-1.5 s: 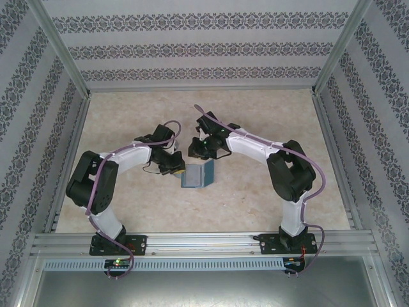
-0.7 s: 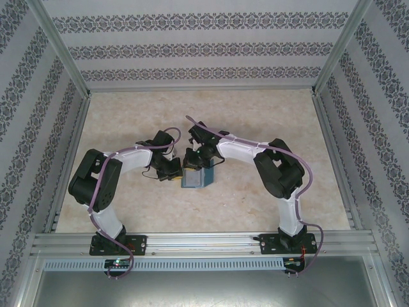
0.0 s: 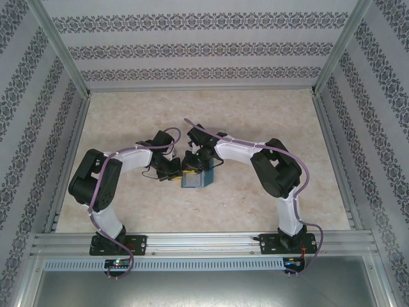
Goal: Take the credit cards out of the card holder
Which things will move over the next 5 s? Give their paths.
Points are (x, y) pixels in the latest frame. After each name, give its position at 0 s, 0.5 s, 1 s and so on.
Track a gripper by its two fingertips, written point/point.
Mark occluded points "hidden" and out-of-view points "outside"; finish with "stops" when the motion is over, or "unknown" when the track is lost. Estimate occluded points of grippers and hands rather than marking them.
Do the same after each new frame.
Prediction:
robot's left gripper: (181, 177)/(181, 177) (181, 177)/(181, 177) (181, 177)/(181, 177) (181, 177)/(181, 177) (181, 177)/(181, 177) (181, 177)/(181, 177) (181, 177)/(181, 177) (181, 177)/(181, 177) (183, 174)/(183, 174) (193, 173)/(193, 173) (197, 173)/(197, 173)
robot's right gripper: (184, 171)/(188, 172) (184, 172)/(189, 173) (185, 172)/(191, 174) (191, 173)/(198, 174) (194, 174)/(201, 175) (198, 174)/(207, 175) (204, 174)/(214, 174) (205, 174)/(213, 174) (207, 176)/(210, 176) stops

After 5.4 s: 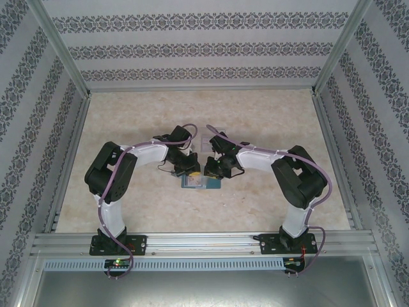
robot's left gripper: (199, 173)/(199, 173) (204, 171)/(204, 171) (212, 173)/(212, 173) (213, 176)/(214, 176) (208, 170)/(209, 170) (197, 167)/(197, 167) (191, 170)/(191, 170) stops
robot's right gripper: (207, 175)/(210, 176) (217, 164)/(223, 166) (224, 163)/(229, 166) (223, 162)/(228, 165) (216, 165)/(220, 167) (209, 167)/(212, 168) (201, 168)/(204, 169) stops

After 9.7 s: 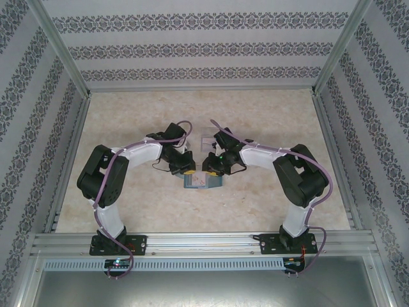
white floral credit card: (199, 177) (199, 177) (198, 176) (197, 176) (200, 175) (205, 175) (209, 175) (210, 174) (207, 174) stops
robot's left gripper: (194, 172)/(195, 171) (193, 176)/(193, 176) (192, 176)/(193, 176) (192, 176)/(192, 176) (192, 176)/(192, 176) (191, 176)/(191, 176) (191, 176)/(192, 175) (192, 174)/(193, 173) (189, 168)/(193, 167) (182, 169)/(187, 168) (180, 168)/(185, 167)
robot's right gripper: (204, 171)/(208, 173) (202, 172)/(206, 173) (202, 174)/(205, 175) (202, 174)/(203, 175) (204, 172)/(204, 173) (211, 172)/(211, 172) (214, 171)/(214, 171) (213, 167)/(214, 167) (218, 146)/(218, 146) (219, 137)/(220, 136) (216, 135)/(216, 135)

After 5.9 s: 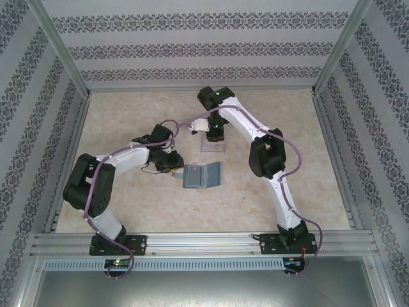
black credit card: (213, 141) (213, 140) (210, 137) (206, 141) (199, 157) (194, 167) (194, 174) stops
robot's left gripper: (178, 168)/(182, 167) (177, 169)/(181, 167) (180, 167)/(183, 166) (185, 165)/(187, 164) (186, 168)/(187, 167) (186, 171)/(186, 171) stops
robot's right gripper: (213, 141)/(213, 140) (213, 141)/(213, 138) (209, 133)/(210, 130) (204, 140)/(207, 139) (194, 156)/(196, 156) (189, 165)/(191, 165) (188, 173)/(190, 173) (189, 175)/(193, 176) (196, 175)/(205, 175) (203, 174)/(215, 174) (213, 175)/(225, 174)

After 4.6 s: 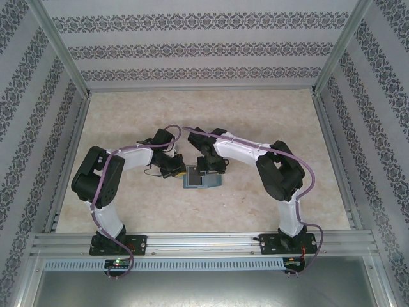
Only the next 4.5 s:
robot's right gripper: (204, 175)/(216, 173) (214, 176)/(226, 175) (210, 168)/(221, 168) (198, 167)/(203, 169) (196, 170)/(201, 172) (198, 171)/(203, 172) (200, 170)/(206, 172) (197, 174)/(202, 176) (198, 174)/(203, 175) (199, 172)/(204, 173)

